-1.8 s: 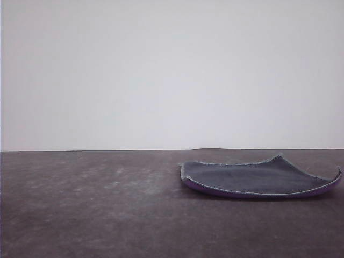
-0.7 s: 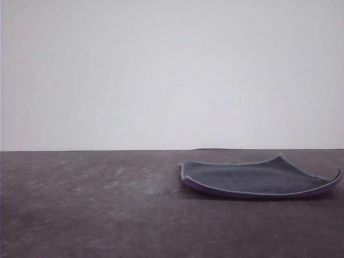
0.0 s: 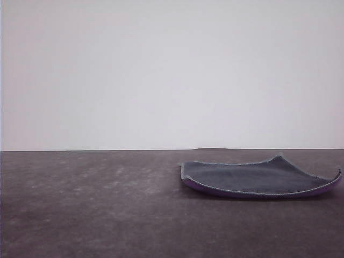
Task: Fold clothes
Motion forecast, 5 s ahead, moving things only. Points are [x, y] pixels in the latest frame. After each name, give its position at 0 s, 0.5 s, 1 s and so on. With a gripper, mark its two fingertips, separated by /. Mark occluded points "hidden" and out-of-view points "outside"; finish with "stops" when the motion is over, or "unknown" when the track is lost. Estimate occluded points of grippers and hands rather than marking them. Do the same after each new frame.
robot's left gripper: outside outside [47, 59]/[48, 58] [84, 111]/[86, 110] [94, 114]/[108, 105] [105, 111]/[118, 102] [153, 125]/[164, 116] [174, 162]/[185, 154] [187, 169]/[198, 160] [191, 167]/[202, 159] [194, 163]/[195, 162]
robot's right gripper: outside outside outside [332, 104]/[333, 104] [317, 103]/[343, 110] [311, 101]/[336, 108] [286, 131]/[308, 138] [275, 145]/[293, 154] [267, 155]/[284, 166] [264, 153]/[277, 163] [271, 158]/[271, 158]

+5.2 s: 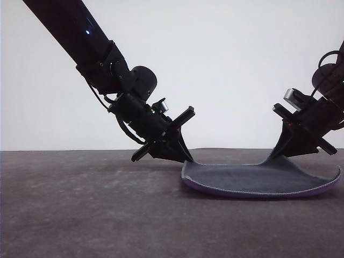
purple and grey cloth: [259, 179] [256, 175] [254, 171] [256, 173] [258, 176] [261, 181] stops
robot's left gripper: [194, 163]/[194, 163] [190, 155]/[191, 155] [190, 148]/[191, 147] [182, 156]/[183, 155] [173, 161]/[174, 160] [170, 163]/[175, 158] [170, 136]/[178, 128] [124, 110]/[132, 109] [111, 128]/[121, 127] [63, 140]/[74, 140] [11, 97]/[25, 93]
robot's right gripper: [271, 158]/[271, 158] [276, 152]/[276, 152] [279, 148]/[280, 148] [293, 150]/[293, 150] [314, 153]/[314, 154] [310, 141]/[328, 167] [310, 118]/[328, 146] [329, 16]/outside outside outside outside

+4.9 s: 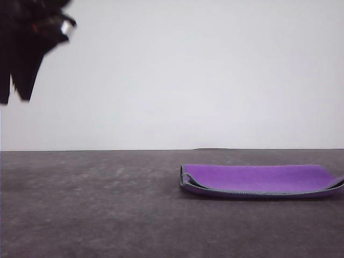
purple and grey cloth: [261, 181] [261, 181] [261, 181] [261, 182] [262, 182] [252, 180] [239, 177] [227, 174] [226, 177] stops
robot's left gripper: [8, 110]/[22, 108] outside/[5, 87] outside/[1, 122] outside/[1, 122] outside/[1, 122] outside/[1, 122] outside/[1, 122] outside/[1, 122] outside/[1, 122] [10, 128]/[23, 120] [5, 122]/[19, 116]
robot's right gripper: outside [335, 148]/outside [323, 160]/outside [307, 164]/[325, 179] [324, 179]/[324, 179] [289, 167]/[290, 168] [213, 161]/[213, 162] [195, 162]/[199, 166] [186, 141]/[197, 162] [248, 87]/[262, 100] [334, 28]/outside

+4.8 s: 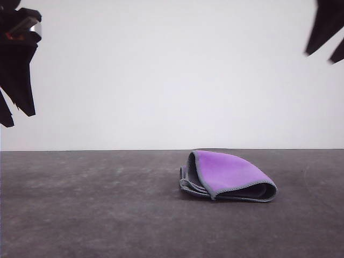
robot's left gripper: [15, 124]/[29, 117] [15, 100]/[26, 94] [6, 45]/[17, 40] [8, 47]/[9, 47] [8, 48]/[8, 48] outside outside outside stops
robot's right gripper: [307, 53]/[324, 60] outside outside outside outside outside outside outside outside outside outside

